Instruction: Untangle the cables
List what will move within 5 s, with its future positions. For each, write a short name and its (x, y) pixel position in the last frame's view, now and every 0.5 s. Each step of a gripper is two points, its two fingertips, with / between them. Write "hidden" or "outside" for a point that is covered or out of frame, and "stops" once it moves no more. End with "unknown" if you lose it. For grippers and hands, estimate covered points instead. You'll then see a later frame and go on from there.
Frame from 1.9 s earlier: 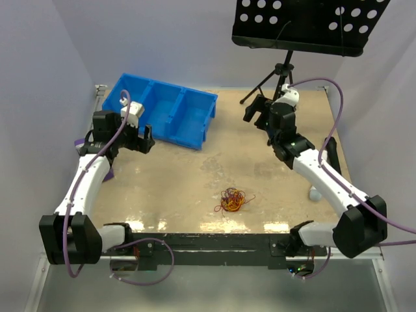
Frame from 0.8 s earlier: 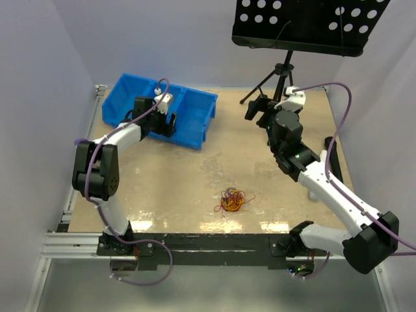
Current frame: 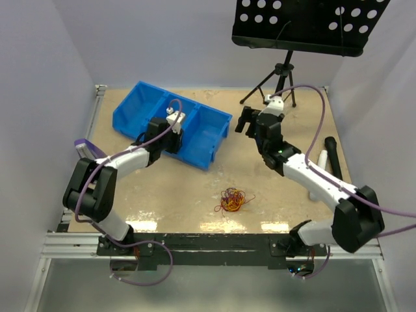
blue three-compartment bin: (172, 125) (175, 129) (177, 131) (178, 133) (183, 140) (191, 149) (194, 148) stops
tangle of yellow, red and purple cables: (232, 200) (232, 200) (232, 200) (232, 200) (232, 200) (233, 203) (233, 203) (233, 203) (232, 204) (224, 211) (222, 209)
red cable: (232, 200) (232, 200) (232, 200) (232, 200) (232, 200) (233, 203) (233, 203) (233, 203) (232, 204) (224, 211) (222, 209)
robot's left gripper: (177, 142)/(182, 145) (182, 144)/(197, 152) (158, 118)/(175, 126) (151, 117)/(169, 123) (159, 136)/(165, 139) (167, 154)/(175, 159) (171, 156)/(181, 164) (170, 144)/(186, 157) (195, 159)/(201, 180) (197, 171)/(199, 191) (200, 175)/(201, 195)
robot's right gripper: (240, 119)/(262, 122) (216, 135)/(237, 136) (219, 140)/(234, 141) (225, 143)/(238, 144) (234, 138)/(247, 139) (241, 136)/(254, 138) (241, 129)/(253, 130) (237, 124)/(258, 128) (228, 183)/(246, 186) (217, 196)/(225, 198) (213, 187)/(225, 189)

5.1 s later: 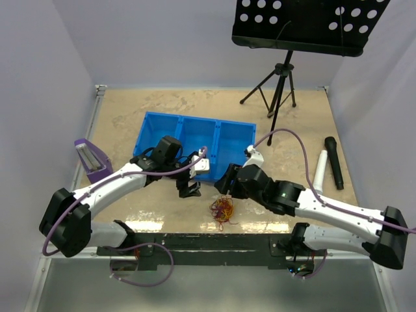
tangle of yellow, red and purple cables: (222, 209) (222, 209) (222, 208) (211, 191) (207, 189) (207, 190) (198, 190) (199, 181) (199, 178) (194, 182) (189, 186)
red cable: (222, 209) (222, 209) (222, 207) (212, 189) (207, 185) (208, 179) (212, 161) (236, 139) (229, 152) (210, 186) (208, 193)
robot's left gripper: (200, 175)/(201, 195) (201, 173)/(202, 193) (201, 172)/(203, 194) (211, 161)/(214, 182) (214, 170)/(214, 187) (213, 173)/(214, 184) (207, 177)/(209, 189) (205, 178)/(206, 190) (202, 184)/(203, 190) (194, 181)/(193, 195) (191, 182)/(190, 197)
robot's right gripper: (216, 185)/(228, 187) (228, 197)/(240, 199) (230, 192)/(230, 192) (213, 168)/(213, 168) (202, 162)/(202, 162) (201, 138)/(201, 138) (232, 102)/(232, 102) (295, 60)/(295, 60) (276, 86)/(276, 86) (236, 171)/(248, 173) (206, 181)/(219, 181)

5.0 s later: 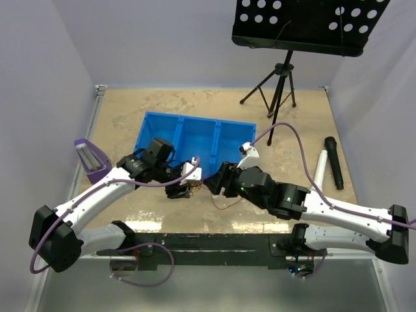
tangle of yellow, red and purple cables: (189, 187) (189, 186) (189, 186) (194, 191) (198, 192) (198, 192) (198, 193) (199, 192) (200, 188) stops
robot's left gripper: (191, 182)/(190, 197) (192, 180)/(191, 196) (195, 180)/(194, 191) (195, 180)/(194, 195) (195, 185)/(194, 191) (194, 186)/(193, 195) (195, 186)/(193, 193) (196, 187)/(196, 187) (195, 183)/(195, 183) stops
robot's right gripper: (205, 181)/(218, 181) (192, 182)/(201, 182) (196, 184)/(198, 184) (205, 181)/(205, 181) (206, 184)/(206, 184) (207, 185)/(207, 185) (206, 187)/(206, 187) (205, 187)/(208, 187) (215, 195)/(225, 192) (212, 203)/(221, 200) (208, 191)/(212, 190)

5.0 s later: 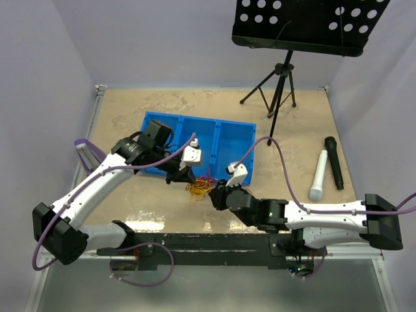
tangle of yellow, red and purple cables: (201, 187) (194, 182) (183, 170) (169, 187) (170, 196) (177, 195) (176, 200) (170, 204) stops
red cable: (208, 189) (205, 187) (211, 172) (249, 159) (281, 153) (306, 147) (352, 142) (366, 130) (320, 112) (277, 100) (254, 95)
robot's left gripper: (195, 182)/(195, 182) (188, 176)/(188, 176) (162, 164)/(162, 164) (147, 182)/(147, 182) (141, 195)/(141, 195) (140, 198)/(140, 198) (131, 201)/(131, 201) (136, 194)/(136, 194) (144, 187)/(144, 187) (148, 188)/(148, 188) (149, 188)/(149, 188)
robot's right gripper: (208, 191)/(211, 190) (221, 193)/(221, 193) (254, 173)/(254, 173) (327, 132)/(327, 132) (372, 118)/(372, 118) (397, 111)/(397, 111) outside (403, 103)/(403, 103) (364, 72)/(364, 72) (304, 48)/(304, 48) (295, 32)/(295, 32)

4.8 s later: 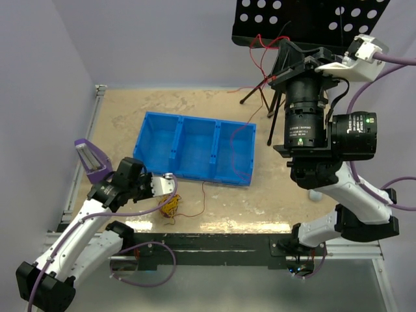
tangle of yellow, red and purple cables: (170, 205) (170, 205) (170, 205) (170, 205) (171, 206) (172, 207) (172, 207) (172, 207) (170, 208) (166, 205) (189, 194)
red cable: (254, 94) (255, 97) (230, 115) (231, 131) (231, 150) (233, 157) stops
robot's left gripper: (149, 188)/(149, 188) (149, 188)/(149, 188) (149, 188)/(149, 188) (149, 190)/(149, 190) (150, 188)/(150, 188) (151, 188)/(151, 188) (153, 186)/(153, 186) (154, 186)/(154, 186) (154, 186)/(154, 186) (154, 186)/(154, 186) (149, 169)/(149, 169)
robot's right gripper: (289, 37)/(289, 37) (284, 31)/(284, 31) (243, 61)/(243, 61) (247, 89)/(247, 89) (223, 120)/(223, 120) (229, 142)/(229, 142) (221, 135)/(239, 140) (197, 197)/(210, 192) (175, 208)/(188, 198) (175, 202)/(175, 202) (201, 196)/(201, 196)

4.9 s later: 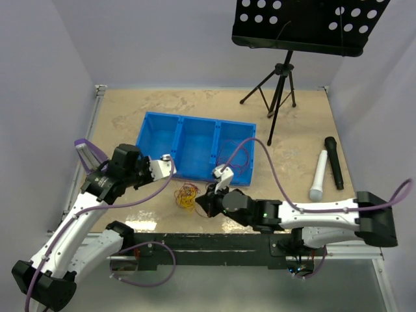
tangle of yellow, red and purple cables: (187, 196) (208, 181) (207, 186) (201, 199) (194, 211) stops
robot's left gripper: (149, 172)/(149, 172) (140, 162)/(140, 162) (139, 166)/(139, 166) (136, 183)/(136, 183) (143, 177)/(143, 177) (142, 178)/(142, 178) (143, 181)/(143, 181) stops
robot's right gripper: (197, 199)/(197, 199) (235, 182)/(235, 182) (321, 138)/(321, 138) (376, 126)/(376, 126) (221, 169)/(233, 168) (191, 201)/(202, 197) (192, 208)/(202, 205) (196, 207)/(206, 205) (197, 200)/(203, 199) (198, 203)/(210, 202) (196, 209)/(207, 207)

